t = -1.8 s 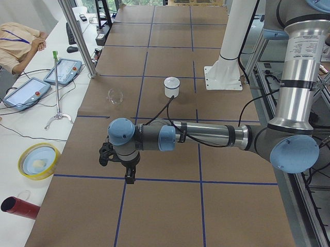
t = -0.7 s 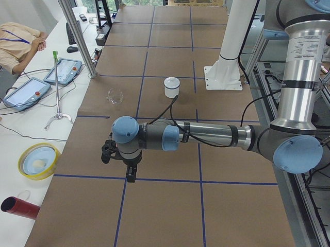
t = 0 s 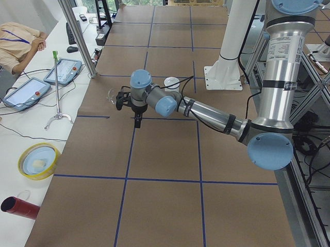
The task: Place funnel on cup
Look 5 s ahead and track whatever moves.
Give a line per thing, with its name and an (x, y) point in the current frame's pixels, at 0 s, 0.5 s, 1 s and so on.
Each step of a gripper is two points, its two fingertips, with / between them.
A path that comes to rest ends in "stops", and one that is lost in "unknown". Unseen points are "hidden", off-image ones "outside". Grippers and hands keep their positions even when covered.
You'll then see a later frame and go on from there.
robot's left gripper: (138, 127)/(140, 112) (153, 101)/(153, 89) (161, 84)/(160, 75) (170, 81)/(169, 72) (172, 83)/(171, 76) (172, 83)/(171, 76) (173, 83)/(172, 77) (173, 82)/(173, 79) (173, 80)/(173, 77) (170, 76)/(169, 72) (169, 83)/(169, 79)

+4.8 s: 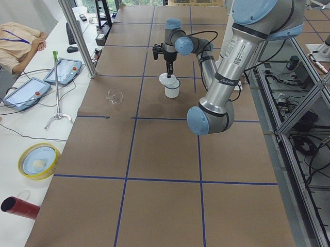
white round lid: (167, 79) (166, 88) (164, 97) (163, 105) (163, 108) stops
robot's left gripper: (169, 78)/(168, 75) (168, 89)/(168, 85) (166, 99)/(165, 95) (164, 106)/(164, 102) (164, 109)/(164, 105) (164, 109)/(164, 103) (156, 106)/(155, 97) (143, 103)/(140, 93) (132, 97)/(124, 86) (126, 93)/(117, 83) (125, 95)/(115, 86)

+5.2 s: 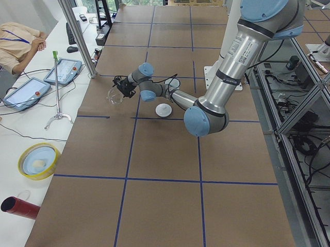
clear glass funnel: (115, 96) (115, 96) (115, 96) (115, 96) (114, 92) (112, 88) (118, 82) (134, 75) (149, 73) (163, 74) (174, 76)
robot's left gripper: (124, 97)/(114, 87) (120, 96)/(111, 87) (116, 96)/(108, 87) (114, 97)/(108, 90) (113, 97)/(108, 92) (110, 91)/(109, 91) (110, 74)/(110, 73) (129, 66)/(128, 66) (152, 67)/(152, 67) (164, 66)/(164, 66) (169, 73)/(169, 72)

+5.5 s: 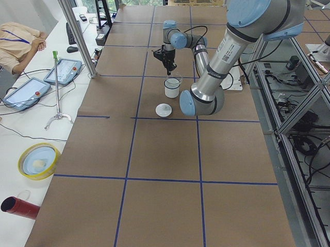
robot's left gripper: (169, 76)/(169, 76) (170, 77)/(169, 77) (169, 78)/(169, 77) (169, 78)/(168, 78) (171, 78)/(166, 74) (165, 75)/(162, 70) (143, 86)/(143, 79) (123, 116)/(126, 107) (105, 159)/(111, 144) (108, 168)/(114, 149) (125, 178)/(128, 159)

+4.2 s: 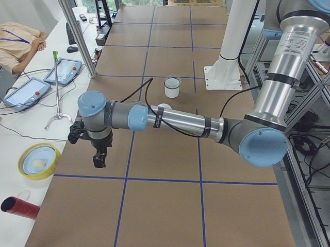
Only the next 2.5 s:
robot's left gripper: (104, 166)/(110, 148) (114, 171)/(119, 152) (128, 178)/(132, 159) (131, 176)/(134, 157) (140, 181)/(141, 161) (140, 179)/(141, 160)

